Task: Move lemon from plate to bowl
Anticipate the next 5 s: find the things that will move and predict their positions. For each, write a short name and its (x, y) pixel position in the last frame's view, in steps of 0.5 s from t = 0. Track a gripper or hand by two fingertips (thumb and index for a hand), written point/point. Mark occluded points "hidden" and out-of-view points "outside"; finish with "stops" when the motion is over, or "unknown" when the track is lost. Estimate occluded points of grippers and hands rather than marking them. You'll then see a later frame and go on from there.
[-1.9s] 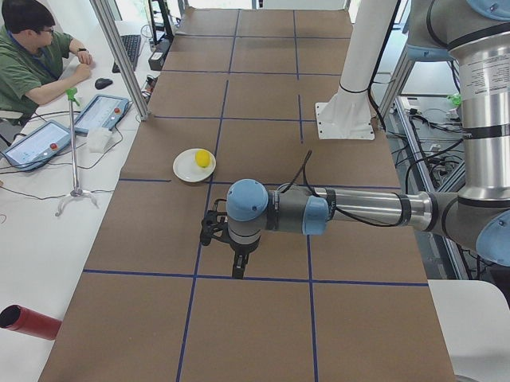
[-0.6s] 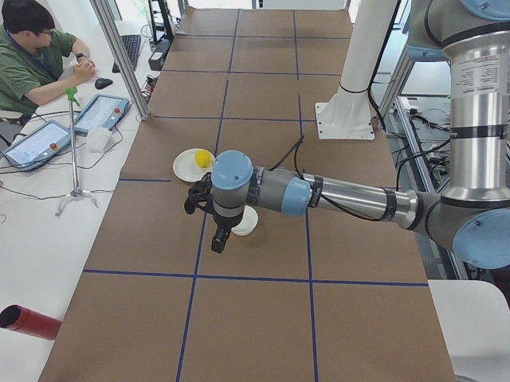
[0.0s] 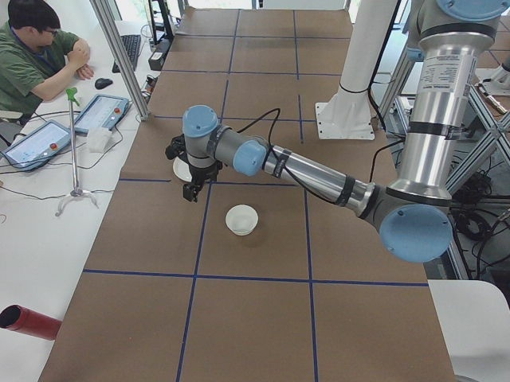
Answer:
yellow lemon: hidden hidden hidden (203, 158) (203, 159) (200, 159) (195, 157) (190, 156) (200, 165) (219, 186) (237, 208)
black robot gripper: (188, 201)/(194, 201) (186, 186)/(192, 187) (184, 172)/(190, 172) (182, 158)/(187, 158) (188, 159)/(194, 158) (188, 161)/(195, 157) (185, 160)/(192, 156) (182, 160)/(190, 155) (198, 172)/(199, 162) (221, 194)/(220, 183) (241, 216)/(240, 204)
human hand on the left: (80, 50)/(86, 52) (82, 52)/(87, 55) (83, 54)/(89, 58) (84, 56)/(90, 61) (84, 56)/(90, 61) (86, 57)/(91, 62) (88, 58)/(93, 63) (90, 60)/(96, 65) (89, 66)/(94, 68) stops
human hand on the right: (78, 75)/(84, 79) (79, 75)/(84, 79) (79, 76)/(85, 79) (80, 76)/(85, 80) (80, 76)/(85, 80) (81, 74)/(87, 78) (83, 71)/(89, 76) (85, 67)/(92, 73) (86, 65)/(92, 69) stops

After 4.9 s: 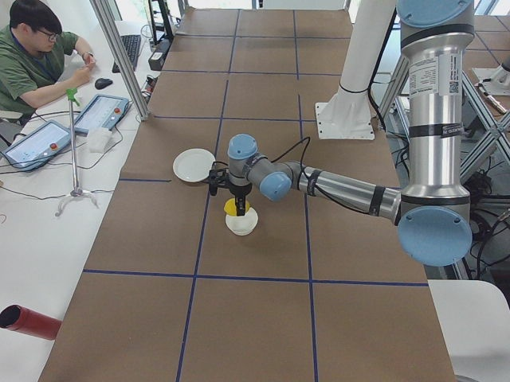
yellow lemon: (237, 207) (238, 210) (240, 213) (243, 217) (246, 221) (246, 221) hidden hidden hidden hidden hidden
black robot gripper: (241, 215)/(240, 204) (242, 218)/(241, 207) (243, 221)/(242, 209) (244, 223)/(243, 212) (241, 226)/(241, 215) (232, 238)/(234, 228) (228, 275)/(231, 265) (231, 291)/(233, 282) (239, 294)/(240, 285) (236, 290)/(238, 281) (233, 286)/(234, 277)

